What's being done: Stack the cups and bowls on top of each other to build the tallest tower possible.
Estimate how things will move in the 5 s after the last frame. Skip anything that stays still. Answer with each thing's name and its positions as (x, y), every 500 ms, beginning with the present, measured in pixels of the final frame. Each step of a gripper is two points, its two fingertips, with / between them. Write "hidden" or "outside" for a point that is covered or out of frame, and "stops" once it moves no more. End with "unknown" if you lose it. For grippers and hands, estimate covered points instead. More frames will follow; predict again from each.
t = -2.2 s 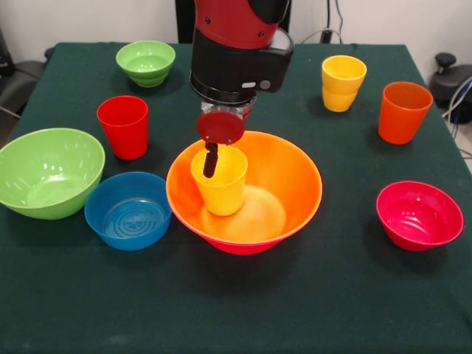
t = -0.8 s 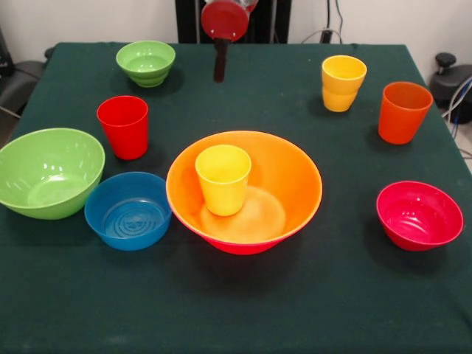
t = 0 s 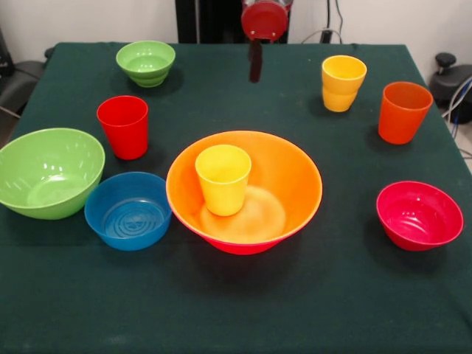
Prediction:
robot gripper: (254, 80)/(251, 58) (282, 80)/(277, 60) (302, 85)/(295, 64) (308, 90)/(303, 68) (308, 92)/(305, 70) (319, 92)/(317, 70) (335, 88)/(335, 66) (333, 88)/(334, 66) (331, 96)/(332, 73) (346, 96)/(348, 73) (353, 90)/(354, 69)

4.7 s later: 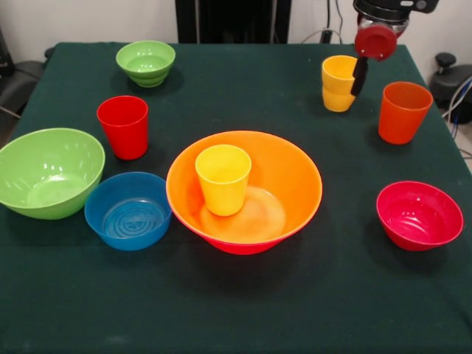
ridged yellow cup: (342, 83) (342, 83) (342, 83) (342, 83) (342, 83) (342, 83) (342, 83) (341, 82) (340, 80) (340, 72) (331, 69)
robot gripper: (354, 94)/(355, 72) (352, 88)/(354, 67) (339, 78)/(341, 58) (328, 82)/(331, 62) (326, 91)/(331, 70) (330, 96)/(335, 75) (334, 95)/(339, 76) (336, 93)/(340, 77) (335, 89)/(339, 76) (334, 81)/(337, 68) (322, 77)/(327, 64)

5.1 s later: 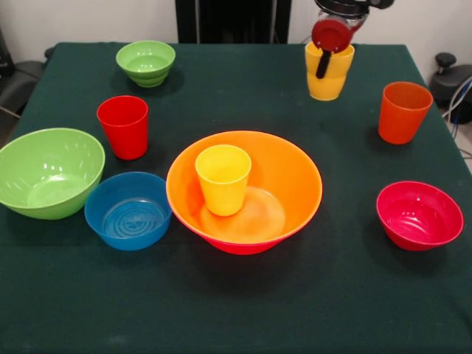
ridged yellow cup: (328, 69) (310, 75) (306, 76) (292, 79) (257, 89) (246, 106) (261, 132) (265, 149) (264, 153) (261, 161) (257, 163)
robot gripper: (319, 77)/(324, 63) (300, 82)/(306, 68) (297, 82)/(303, 68) (282, 85)/(288, 70) (244, 95)/(252, 80) (234, 113)/(242, 97) (251, 141)/(259, 124) (257, 160)/(264, 142) (256, 165)/(263, 146) (253, 173)/(260, 155) (249, 175)/(256, 157)

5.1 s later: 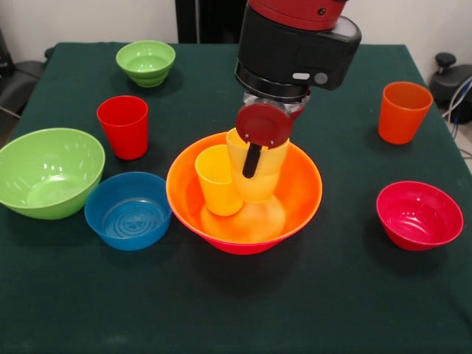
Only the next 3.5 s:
smooth yellow cup: (223, 179) (223, 179) (223, 179) (223, 179) (218, 178) (213, 178) (207, 178) (207, 179)
ridged yellow cup: (257, 163) (260, 165) (272, 167) (268, 167) (263, 175) (259, 190) (250, 199) (247, 199)
robot gripper: (248, 176)/(255, 157) (252, 178)/(259, 160) (266, 180)/(272, 161) (263, 181)/(268, 162) (255, 189)/(262, 170) (250, 206)/(257, 186) (235, 212)/(245, 192) (233, 212)/(244, 187)

